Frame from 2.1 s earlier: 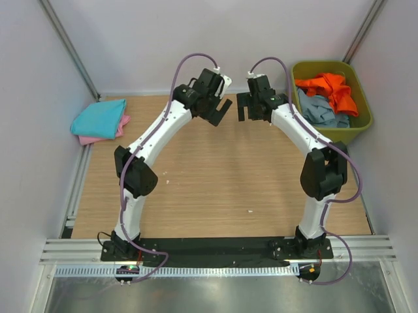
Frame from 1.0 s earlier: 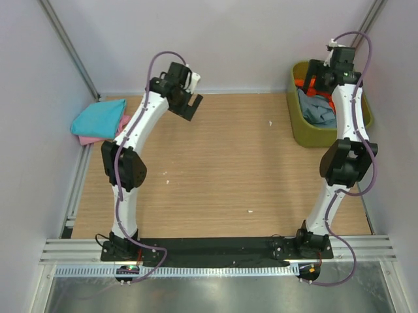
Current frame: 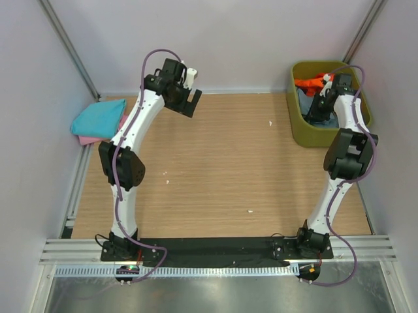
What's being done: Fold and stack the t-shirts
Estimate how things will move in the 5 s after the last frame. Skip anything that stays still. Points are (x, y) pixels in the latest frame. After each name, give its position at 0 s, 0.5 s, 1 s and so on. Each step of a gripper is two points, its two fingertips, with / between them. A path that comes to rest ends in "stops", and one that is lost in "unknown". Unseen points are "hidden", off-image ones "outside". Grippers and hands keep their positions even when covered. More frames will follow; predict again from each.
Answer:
grey-blue t-shirt: (321, 111) (316, 99) (297, 71) (266, 66) (196, 103) (202, 149) (203, 149) (204, 149) (204, 149) stops
robot's left gripper: (172, 108)/(192, 115) (162, 95)/(184, 102) (125, 87)/(148, 89) (127, 87)/(150, 88) (122, 86)/(146, 86) (141, 111)/(161, 115) (177, 156)/(186, 166) (179, 172)/(186, 185) (178, 187)/(185, 199) (179, 191)/(179, 191) (178, 167)/(184, 177)
robot's right gripper: (305, 120)/(307, 120) (305, 71)/(306, 71) (278, 15)/(279, 14) outside (232, 17)/(233, 17) (249, 122)/(267, 111) (238, 119)/(253, 109) (240, 117)/(255, 109) (240, 117)/(255, 110) (241, 119)/(256, 113) (244, 120)/(260, 114)

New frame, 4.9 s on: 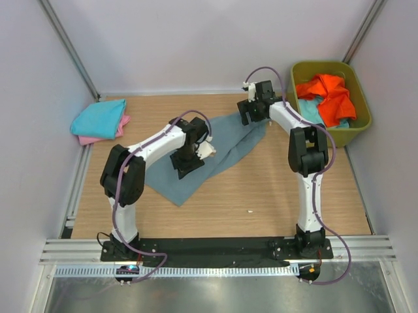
grey-blue t-shirt: (204, 153) (205, 152) (206, 151) (207, 149) (207, 143) (203, 136) (202, 139) stops
robot's left gripper: (177, 170)/(182, 178) (180, 186)/(186, 197) (182, 190)/(188, 199) (181, 184)/(181, 184) (167, 115)/(168, 115) (150, 108)/(155, 111) (143, 113)/(157, 120) (151, 116)/(165, 124) stops
robot's right gripper: (243, 123)/(259, 117) (247, 113)/(264, 108) (249, 112)/(265, 107) (250, 111)/(267, 106) (256, 111)/(274, 106) (247, 133)/(257, 127) (240, 146)/(246, 138) (241, 145)/(247, 137) (240, 142)/(245, 134) (239, 142)/(243, 136) (241, 137)/(242, 136)

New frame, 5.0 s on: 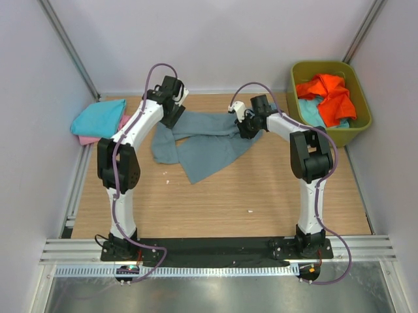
grey-blue t-shirt: (202, 139) (210, 132) (216, 129) (216, 130) (216, 132) (216, 132) (201, 145) (200, 161) stops
robot's left gripper: (154, 117)/(167, 125) (149, 116)/(163, 124) (162, 115)/(173, 122) (172, 131)/(182, 138) (164, 133)/(172, 138) (166, 136)/(166, 136) (127, 128)/(129, 129) (126, 134)/(137, 142) (134, 168)/(137, 178) (146, 183)/(149, 191) (145, 193)/(148, 201)
robot's right gripper: (241, 136)/(242, 136) (244, 89)/(244, 89) (250, 75)/(251, 75) (247, 83)/(247, 83) (246, 83)/(246, 83) (246, 84)/(246, 84) (264, 82)/(264, 82) (261, 89)/(261, 89) (258, 89)/(258, 89) (254, 89)/(254, 88) (249, 89)/(249, 89)

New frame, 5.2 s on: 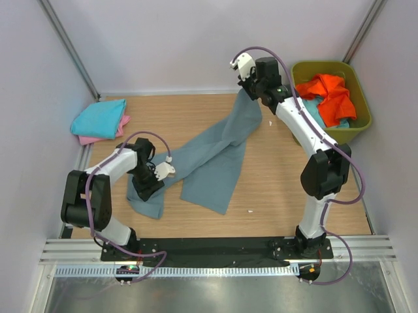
grey-blue t-shirt: (199, 161) (199, 161) (199, 161) (199, 161) (199, 161) (199, 161) (194, 153) (207, 129) (233, 109) (227, 128) (232, 158)
robot's left gripper: (143, 193)/(146, 200) (142, 192)/(145, 199) (140, 190)/(144, 197) (139, 190)/(143, 196) (139, 193)/(142, 198) (141, 182)/(141, 183) (137, 153)/(137, 153) (115, 83)/(115, 83) (116, 70)/(116, 70) (75, 84)/(75, 84) (51, 73)/(51, 73)
robot's right gripper: (248, 88)/(248, 88) (244, 88)/(244, 88) (243, 88)/(243, 88) (243, 88)/(243, 88) (242, 89)/(243, 89) (242, 91)/(242, 90) (246, 84)/(246, 84) (292, 48)/(292, 48) (322, 31)/(322, 31) (367, 46)/(368, 46) outside

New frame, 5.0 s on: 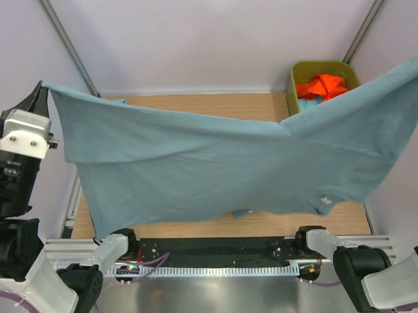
grey-blue t-shirt: (232, 157) (232, 164) (222, 169) (217, 161) (209, 154) (209, 154) (209, 154) (209, 160) (209, 165) (209, 168) (209, 171)
robot's left gripper: (48, 77)/(48, 78) (111, 76)/(111, 76) (149, 114)/(149, 114) (146, 100)/(146, 100) (133, 100)/(133, 100) (134, 98)/(134, 98) (135, 101)/(135, 101) (136, 112)/(136, 113) (129, 115)/(129, 115) (128, 119)/(128, 119) (129, 132)/(129, 132)
robot's right gripper: outside (325, 29)/(326, 29) (277, 82)/(277, 82) (263, 85)/(263, 85) (268, 76)/(268, 76) (265, 73)/(266, 73) (271, 82)/(271, 82) (271, 99)/(271, 99) (275, 106)/(275, 106) (278, 120)/(278, 120) (275, 133)/(275, 133)

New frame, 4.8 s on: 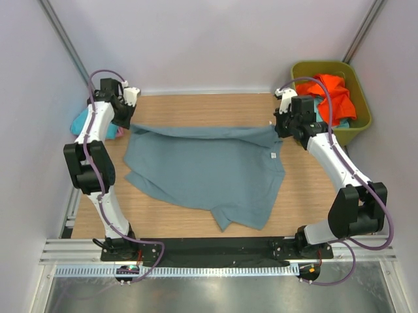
grey-blue t-shirt: (209, 171) (209, 171) (209, 171) (209, 171) (209, 171) (209, 171) (209, 171) (209, 171) (210, 169) (212, 163) (214, 156)
robot's left gripper: (129, 128)/(129, 128) (130, 140)/(130, 140) (118, 134)/(130, 137) (142, 151)/(147, 150) (142, 158)/(147, 157) (142, 158)/(147, 157) (142, 157)/(146, 156) (142, 150)/(146, 149) (141, 146)/(146, 145) (144, 141)/(150, 141) (148, 132)/(154, 133)
robot's right gripper: (277, 129)/(277, 129) (271, 155)/(271, 155) (262, 144)/(271, 143) (249, 147)/(256, 146) (243, 135)/(250, 135) (245, 144)/(249, 144) (241, 146)/(241, 146) (232, 154)/(234, 154) (251, 144)/(254, 144) (256, 130)/(259, 130) (259, 109)/(262, 109)

